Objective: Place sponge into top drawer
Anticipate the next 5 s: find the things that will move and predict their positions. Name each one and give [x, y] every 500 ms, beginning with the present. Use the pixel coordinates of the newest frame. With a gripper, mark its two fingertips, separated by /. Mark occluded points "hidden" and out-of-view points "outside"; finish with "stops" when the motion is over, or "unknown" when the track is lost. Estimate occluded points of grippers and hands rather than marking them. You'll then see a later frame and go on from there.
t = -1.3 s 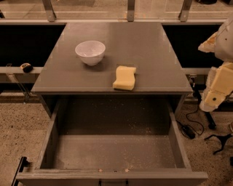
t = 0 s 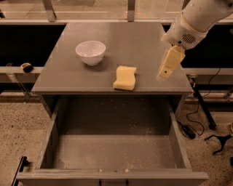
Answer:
yellow sponge: [125, 78] [125, 78] [123, 79] [121, 79] [122, 79] [125, 82] [129, 94] [127, 98] [126, 106] [125, 118] [125, 129]
robot gripper: [160, 79]/[162, 39] [143, 88]/[144, 50] [129, 90]/[129, 62] [122, 88]/[120, 71] [121, 86]/[121, 73] [123, 88]/[124, 78] [129, 98]/[127, 90] [128, 102]/[127, 94] [128, 112]/[126, 104] [127, 124]/[127, 116] [127, 136]/[127, 129]

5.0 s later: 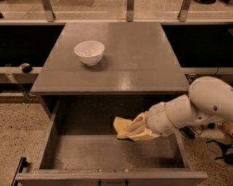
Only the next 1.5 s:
robot gripper: [127, 136]/[127, 129] [126, 137]/[127, 129] [126, 139]/[126, 131] [126, 141]/[125, 133]

